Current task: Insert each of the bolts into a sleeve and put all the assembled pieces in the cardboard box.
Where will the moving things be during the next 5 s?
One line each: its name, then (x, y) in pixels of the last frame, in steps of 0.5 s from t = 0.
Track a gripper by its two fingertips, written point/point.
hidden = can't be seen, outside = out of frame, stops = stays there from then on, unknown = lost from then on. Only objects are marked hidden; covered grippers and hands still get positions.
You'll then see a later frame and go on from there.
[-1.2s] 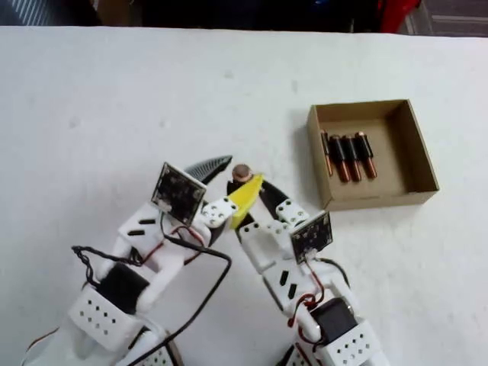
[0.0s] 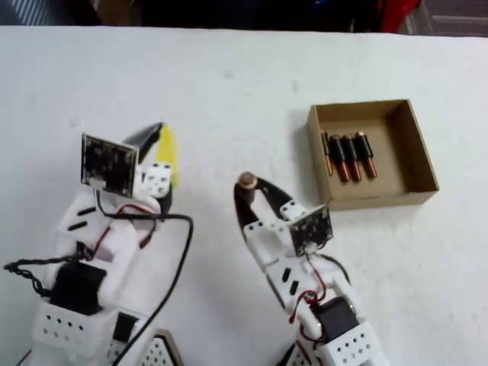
copper bolt in black sleeve: (247, 188) (292, 185) (322, 154) (340, 136) hidden hidden hidden (378, 158) stops
left gripper: (162, 123)/(166, 125) (138, 165)/(142, 166) (136, 189)/(139, 190) (134, 208)/(138, 209) (133, 225)/(137, 225) (133, 242)/(136, 242) stops
right gripper: (236, 185)/(256, 178) (281, 179)/(301, 176) (311, 151)/(332, 149) (345, 130)/(366, 129) (373, 134)/(390, 134) (380, 151)/(396, 152) (371, 158)/(387, 156) (372, 149)/(393, 146) (390, 123)/(409, 120) (393, 72)/(411, 70) (345, 143)/(358, 143)

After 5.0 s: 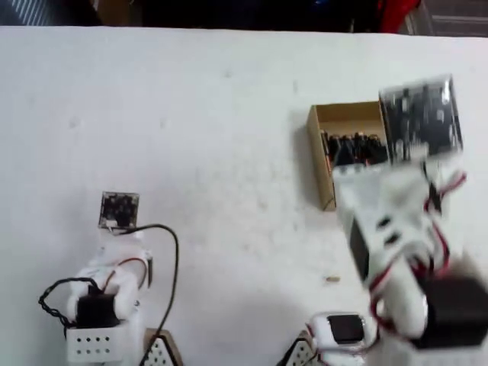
right gripper: (345, 143)/(358, 143) (339, 190)/(348, 190) (333, 193)/(342, 193) (327, 196)/(335, 197) (320, 204)/(328, 205) (318, 215)/(324, 216) (316, 229)/(323, 230) (315, 246)/(322, 245) (315, 249)/(322, 249) stops

